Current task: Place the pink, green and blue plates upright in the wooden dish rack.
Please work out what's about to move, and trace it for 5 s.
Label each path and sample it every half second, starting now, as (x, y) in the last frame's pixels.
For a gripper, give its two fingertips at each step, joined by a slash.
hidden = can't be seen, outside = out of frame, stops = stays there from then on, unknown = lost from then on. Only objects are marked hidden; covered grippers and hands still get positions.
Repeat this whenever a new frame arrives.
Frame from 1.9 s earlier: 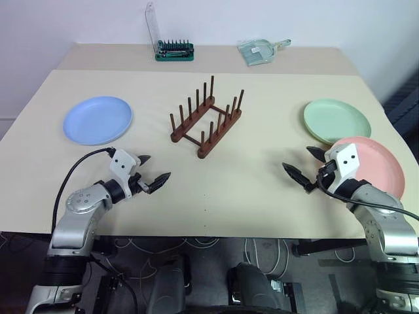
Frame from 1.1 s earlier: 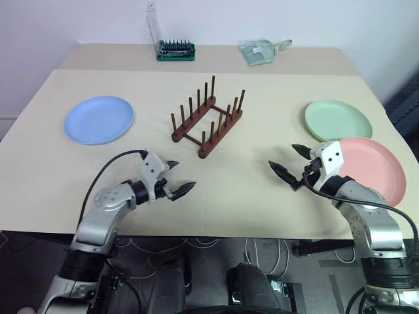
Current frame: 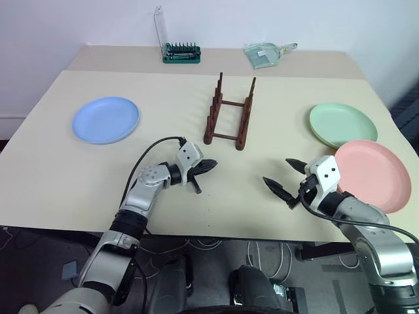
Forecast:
wooden dish rack: (230, 116) (230, 116) (229, 116) (226, 112) (224, 109) (226, 109) (228, 109) (234, 120) (240, 134) (245, 148) (246, 151)
left gripper: (217, 162)/(218, 164) (224, 154)/(233, 169) (230, 147)/(246, 162) (212, 136)/(230, 147) (210, 137)/(229, 150) (216, 136)/(229, 145) (222, 136)/(230, 140) (217, 145)/(222, 150) (206, 155)/(210, 162) (196, 165)/(198, 173) (214, 182)/(215, 185)
right gripper: (263, 177)/(285, 159) (264, 184)/(286, 166) (264, 182)/(286, 164) (264, 183)/(287, 165) (264, 182)/(286, 164) (263, 182)/(285, 164) (263, 182)/(284, 164) (265, 186)/(284, 169) (270, 191)/(284, 177) (275, 196)/(284, 185) (281, 190)/(284, 186)

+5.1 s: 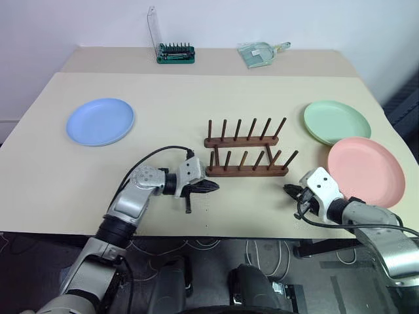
wooden dish rack: (246, 151) (245, 146) (242, 133) stops
pink plate: (367, 173) (367, 173) (367, 173) (369, 174) (368, 173) (369, 173) (345, 143) (305, 92) (286, 65) (285, 81) (284, 98)
left gripper: (219, 186)/(220, 188) (219, 172)/(221, 174) (213, 154)/(214, 156) (215, 166)/(217, 167) (228, 175)/(229, 177) (231, 178)/(231, 180) (230, 174)/(230, 176) (230, 168)/(230, 170) (228, 163)/(228, 165) (224, 162)/(224, 164) (220, 161)/(220, 163)
right gripper: (283, 188)/(284, 186) (276, 171)/(278, 168) (273, 158)/(275, 156) (289, 161)/(302, 150) (318, 182)/(334, 173) (337, 182)/(343, 178) (323, 154)/(326, 151) (295, 108)/(298, 106) (284, 78)/(288, 76) (286, 84)/(290, 82) (288, 89)/(293, 88)

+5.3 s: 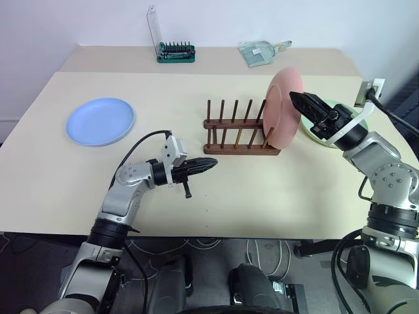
green plate: (334, 124) (333, 123) (337, 122) (361, 112) (348, 48) (279, 41) (244, 74) (246, 86) (250, 97) (251, 103) (251, 104)
left gripper: (217, 160)/(218, 162) (218, 161)/(219, 163) (218, 161)/(219, 163) (218, 162)/(219, 164) (219, 163)/(219, 165) (218, 164)/(219, 166) (217, 165)/(218, 167) (218, 164)/(219, 166) (217, 164)/(218, 166) (206, 153)/(211, 158) (181, 125)/(197, 136)
right gripper: (289, 92)/(295, 92) (315, 126)/(330, 116) (326, 144)/(336, 136) (341, 136)/(344, 133) (327, 73)/(332, 71) (271, 61)/(276, 58) (242, 85)/(247, 83) (246, 90)/(251, 88) (247, 92)/(254, 92) (244, 96)/(261, 88) (248, 99)/(269, 76)

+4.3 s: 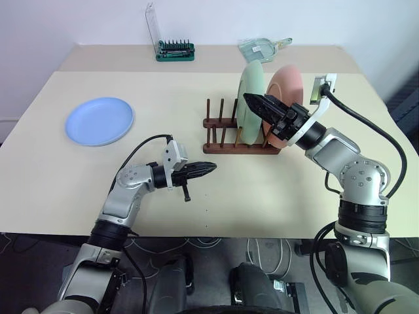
blue plate: (100, 122) (99, 121) (98, 120) (99, 118) (100, 118) (119, 99) (151, 67) (179, 66) (188, 68) (189, 68) (183, 42)
left gripper: (216, 165)/(217, 167) (191, 136)/(202, 145) (167, 108)/(188, 123) (88, 108)/(116, 116) (71, 126)/(84, 129) (92, 106)/(96, 108) (113, 63)/(116, 66) (139, 57)/(142, 61) (137, 53)/(143, 49) (96, 50)/(118, 27) (99, 106)/(128, 108)
right gripper: (243, 94)/(257, 94) (246, 97)/(266, 81) (250, 101)/(274, 68) (234, 126)/(251, 88) (225, 150)/(237, 112) (217, 151)/(228, 111) (206, 137)/(215, 96) (196, 126)/(196, 93) (193, 116)/(191, 110) (192, 111)/(191, 106) (180, 84)/(184, 78)

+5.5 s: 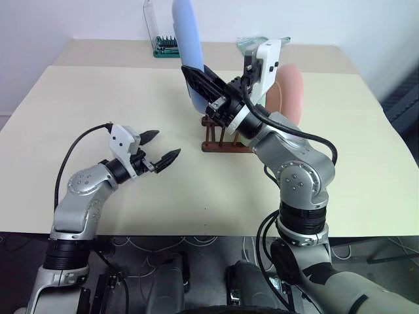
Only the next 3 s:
blue plate: (191, 53) (215, 72) (216, 84) (217, 95) (218, 105) stops
left gripper: (160, 131)/(181, 148) (166, 134)/(187, 152) (166, 134)/(187, 152) (166, 134)/(187, 152) (166, 134)/(187, 152) (160, 142)/(180, 160) (155, 149)/(174, 166)
right gripper: (181, 67)/(188, 65) (206, 73)/(211, 73) (205, 76)/(218, 74) (204, 78)/(226, 75) (204, 74)/(235, 62) (257, 127)/(286, 112) (301, 169)/(327, 151)

